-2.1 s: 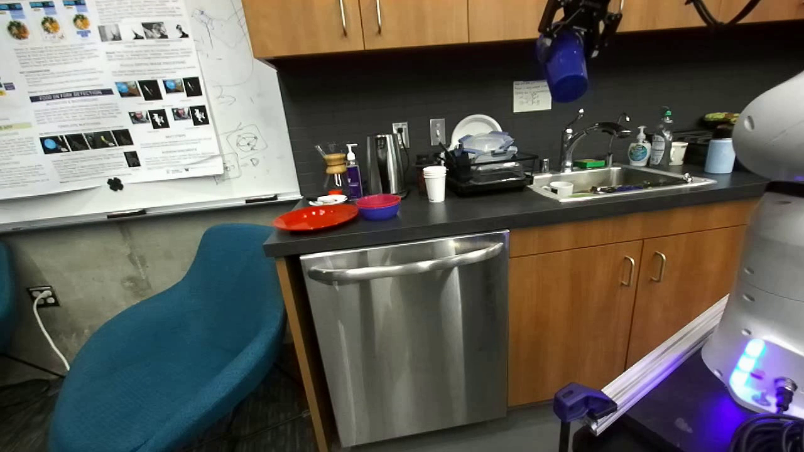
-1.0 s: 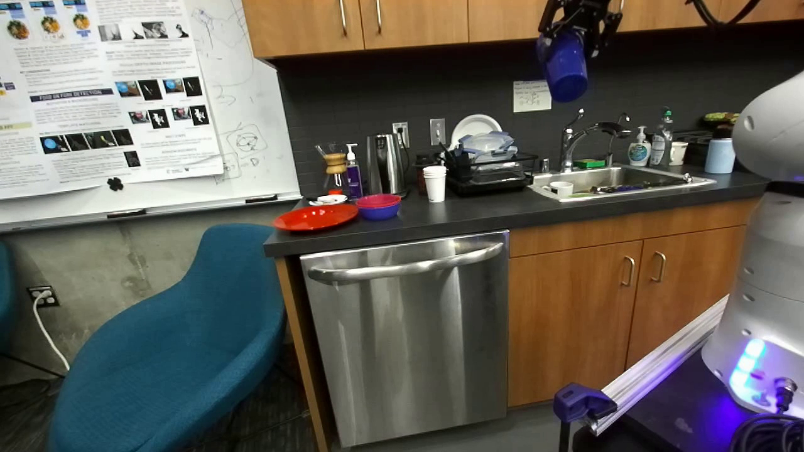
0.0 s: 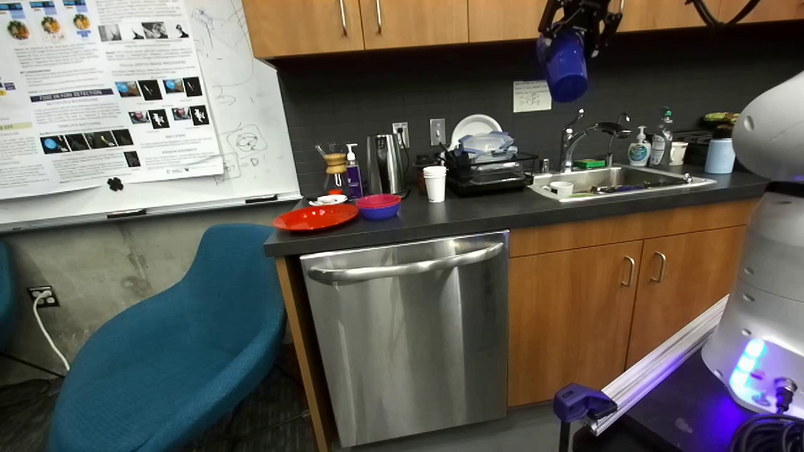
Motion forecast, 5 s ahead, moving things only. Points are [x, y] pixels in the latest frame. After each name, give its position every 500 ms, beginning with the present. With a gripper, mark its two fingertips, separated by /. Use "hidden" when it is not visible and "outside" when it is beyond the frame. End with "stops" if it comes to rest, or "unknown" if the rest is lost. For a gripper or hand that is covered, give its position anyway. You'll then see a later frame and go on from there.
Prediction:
blue cup: [564, 65] [564, 65] [564, 65] [564, 65] [564, 65] [561, 59] [559, 49] [572, 54] [598, 65] [564, 91] [564, 100]
gripper: [577, 73]/[545, 66] [577, 73]/[545, 66] [577, 73]/[545, 66] [577, 73]/[545, 66] [577, 73]/[545, 66] [576, 71]/[543, 63] [571, 49]/[540, 38] [582, 60]/[554, 52] [624, 63]/[594, 59] [579, 90]/[550, 86] [581, 98]/[551, 95]

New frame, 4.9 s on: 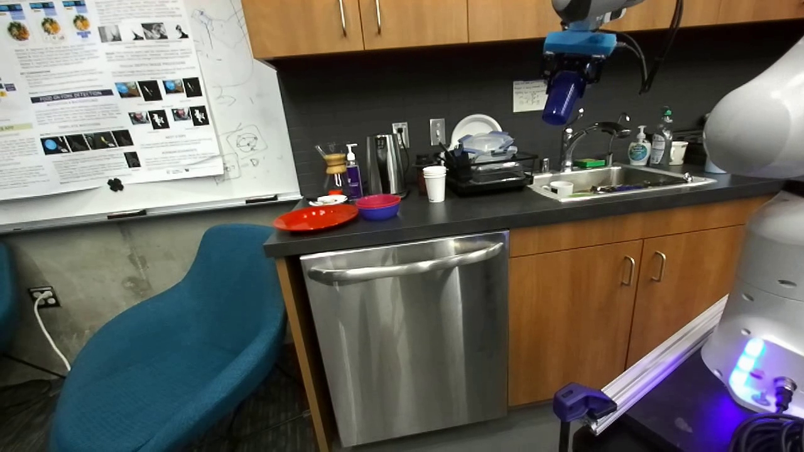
blue cup: [564, 98] [566, 114] [564, 129] [571, 131] [581, 124] [572, 132] [566, 146] [568, 149] [573, 148] [570, 157] [566, 168]
gripper: [578, 99]/[548, 96] [584, 109]/[555, 108] [576, 132]/[548, 133] [590, 133]/[562, 134] [603, 119]/[576, 121] [583, 125]/[557, 126] [581, 141]/[555, 144] [580, 143]/[555, 146] [589, 137]/[565, 139] [582, 150]/[559, 151] [579, 163]/[556, 164]

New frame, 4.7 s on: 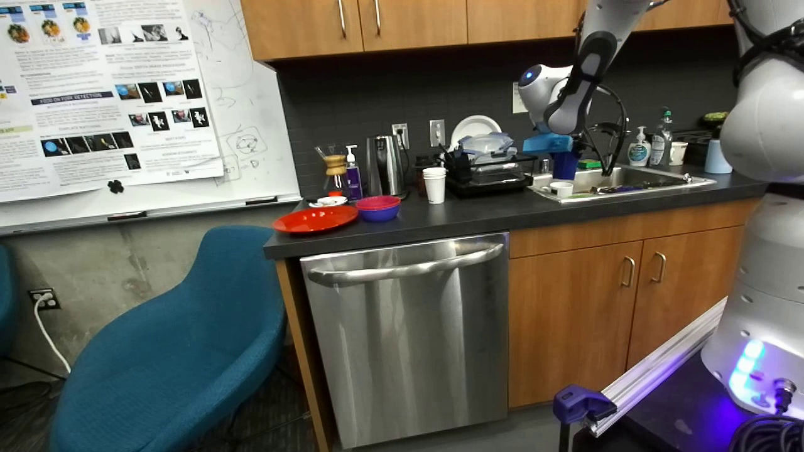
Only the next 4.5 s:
blue cup: [565, 163] [567, 171] [569, 178] [568, 181] [567, 183] [568, 186] [568, 188] [570, 192] stops
gripper: [579, 156]/[555, 157] [580, 168]/[556, 170] [583, 168]/[560, 170] [581, 170]/[558, 173] [579, 171]/[556, 173] [581, 177]/[558, 180] [583, 178]/[557, 181] [578, 173]/[552, 176] [584, 142]/[555, 141] [568, 122]/[537, 117]

